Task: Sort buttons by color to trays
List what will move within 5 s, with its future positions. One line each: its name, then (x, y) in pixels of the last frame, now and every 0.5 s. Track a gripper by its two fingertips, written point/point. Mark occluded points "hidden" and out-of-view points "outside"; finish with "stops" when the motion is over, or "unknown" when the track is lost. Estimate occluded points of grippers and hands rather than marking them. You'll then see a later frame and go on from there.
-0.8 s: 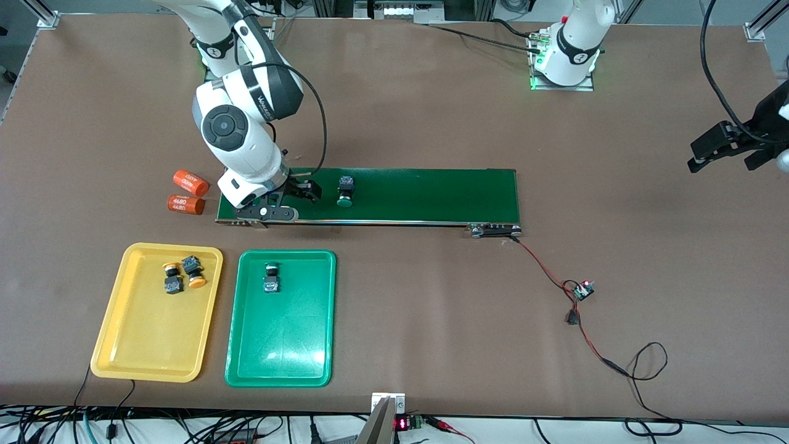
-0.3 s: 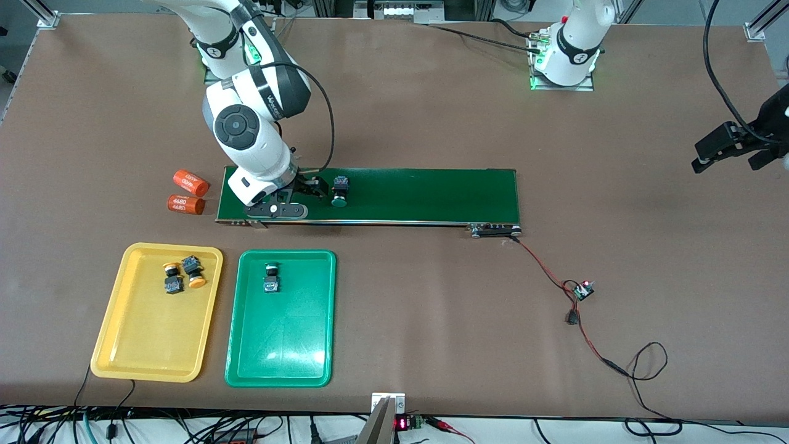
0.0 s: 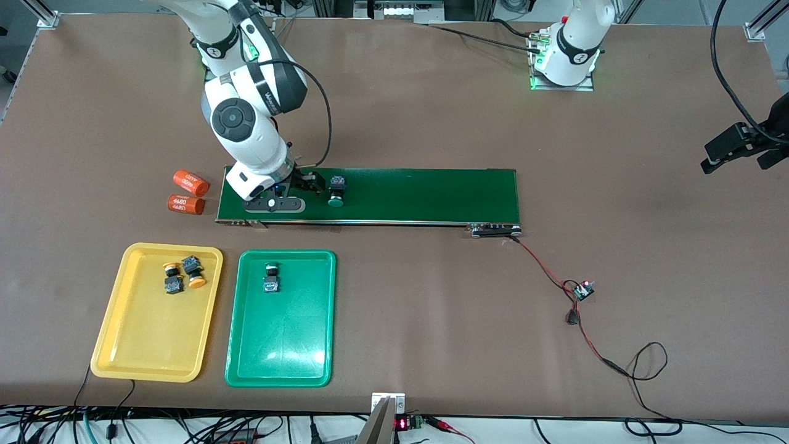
green push button with black body: (337, 191) (332, 191) (325, 191) (320, 191) (315, 191) hidden hidden hidden hidden hidden hidden
robot's right gripper: (281, 194)/(315, 194) (280, 192)/(314, 193) (291, 187)/(324, 189) (296, 190)/(328, 192) (296, 191)/(328, 193) (295, 192)/(326, 194) (301, 197)/(314, 197) (302, 199)/(313, 200) (277, 217)/(290, 215) (273, 251)/(286, 248) (278, 284)/(290, 280)

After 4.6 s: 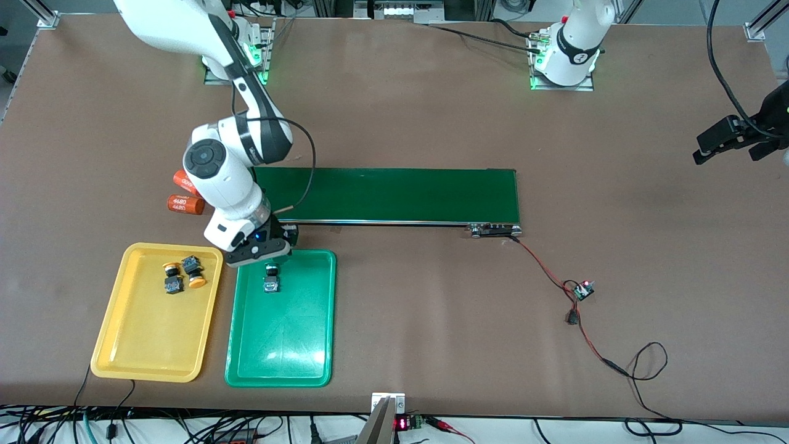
robot's right gripper: (275, 258)/(288, 254) (276, 290)/(289, 286) (274, 300)/(286, 296) (276, 299)/(297, 293) (271, 291)/(303, 281) (230, 257)/(268, 248) (153, 214)/(197, 209) (77, 170)/(125, 167) (44, 139)/(96, 136) (53, 139)/(104, 136) (56, 137)/(106, 135)

